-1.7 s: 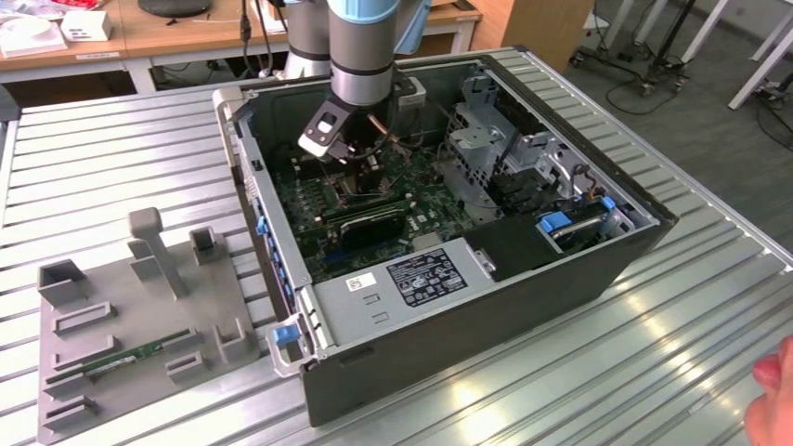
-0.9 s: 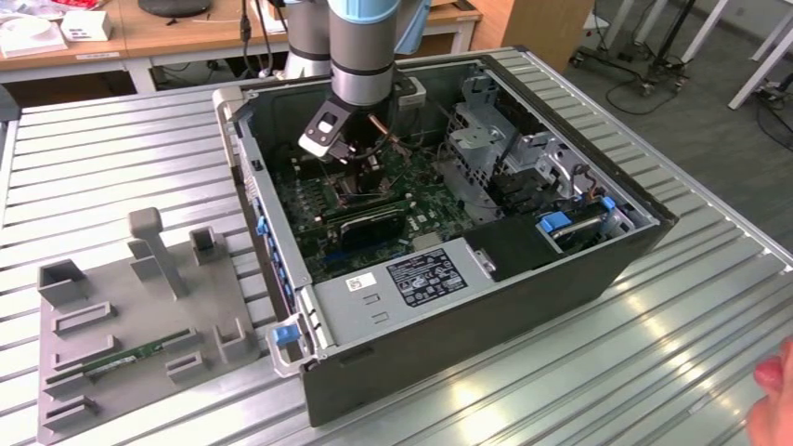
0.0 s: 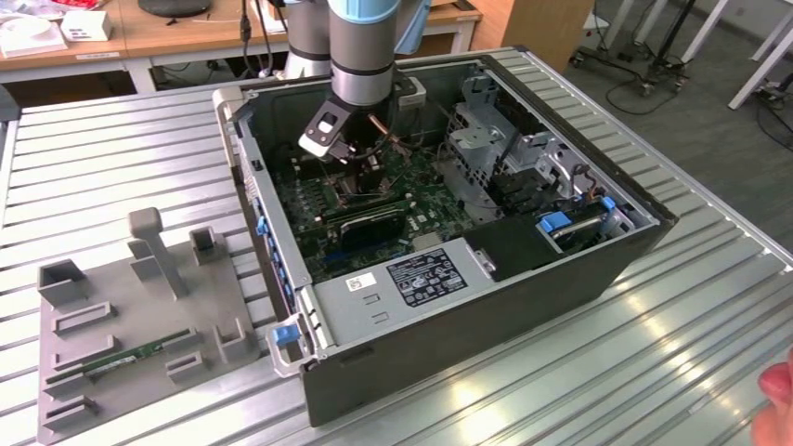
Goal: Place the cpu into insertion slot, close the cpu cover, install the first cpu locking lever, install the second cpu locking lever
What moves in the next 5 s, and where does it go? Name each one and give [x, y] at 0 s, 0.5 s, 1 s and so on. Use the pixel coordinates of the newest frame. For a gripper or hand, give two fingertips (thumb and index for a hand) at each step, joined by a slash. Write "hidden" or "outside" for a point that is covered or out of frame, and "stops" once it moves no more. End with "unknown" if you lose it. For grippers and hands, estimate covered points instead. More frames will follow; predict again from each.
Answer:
human hand: [762, 379]/[756, 429] [759, 380]/[753, 430] [759, 381]/[753, 430] [761, 382]/[755, 431] [764, 385]/[758, 433] [767, 388]/[761, 435] [769, 391]/[765, 437] [778, 398]/[779, 442] outside outside outside

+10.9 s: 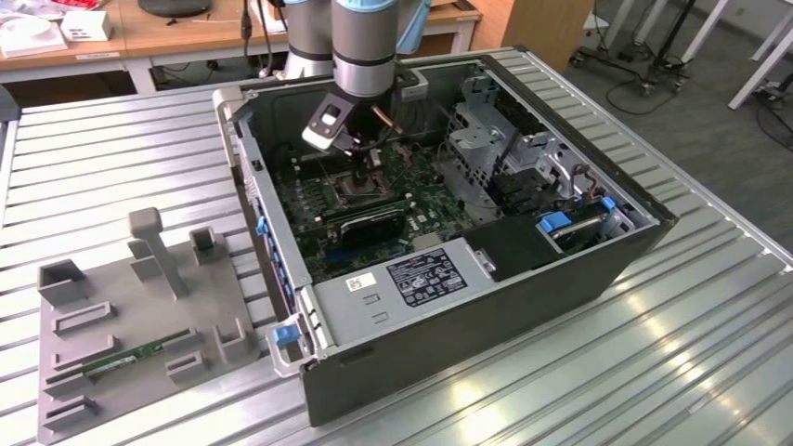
black robot gripper: [357, 180]/[362, 185] [357, 178]/[362, 183] [357, 177]/[362, 182] [357, 176]/[362, 181] [357, 175]/[362, 180] [358, 169]/[363, 174] [359, 163]/[364, 168] [359, 161]/[364, 166] stops

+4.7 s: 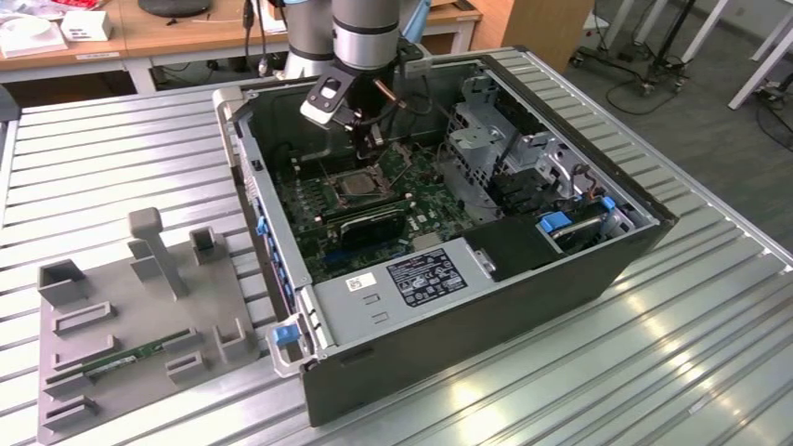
black robot gripper: [359, 160]/[364, 165] [360, 155]/[365, 160] [361, 150]/[365, 155] [361, 147]/[365, 152] [361, 144]/[365, 149] [361, 142]/[366, 147] [362, 142]/[367, 147] [366, 141]/[371, 146] [372, 140]/[377, 145] [378, 139]/[383, 144] [382, 138]/[386, 143]

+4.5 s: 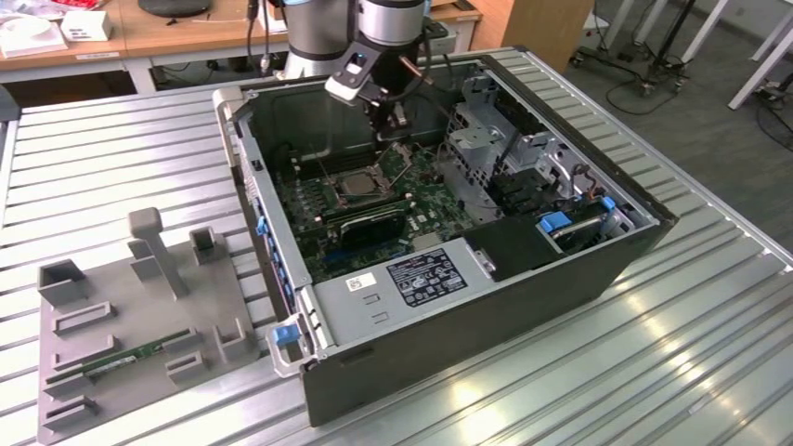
black robot gripper: [378, 139]/[383, 144] [382, 138]/[386, 143] [385, 137]/[390, 142] [389, 137]/[394, 142] [392, 136]/[397, 141] [395, 136]/[400, 141] [398, 135]/[403, 140] [403, 135]/[408, 140] [409, 134]/[414, 139] stops

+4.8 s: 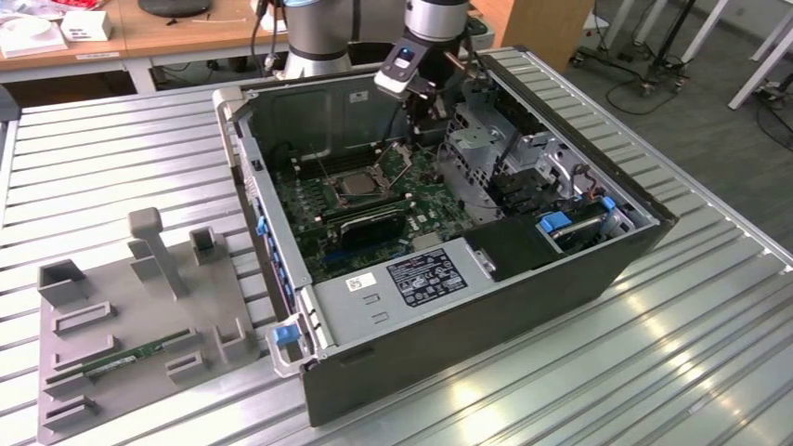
metal CPU socket cover: [394, 162] [394, 162] [394, 162] [394, 162] [392, 162] [389, 162] [386, 162] [383, 162] [377, 167] [369, 176] [361, 184]
black robot gripper: [414, 134]/[419, 139] [413, 137]/[418, 142] [413, 140]/[418, 145] [413, 143]/[418, 147] [409, 144]/[414, 149] [404, 145]/[409, 150] [399, 146]/[404, 151] [394, 147]/[399, 152] [389, 148]/[394, 153] [384, 148]/[389, 153] [379, 149]/[384, 154]

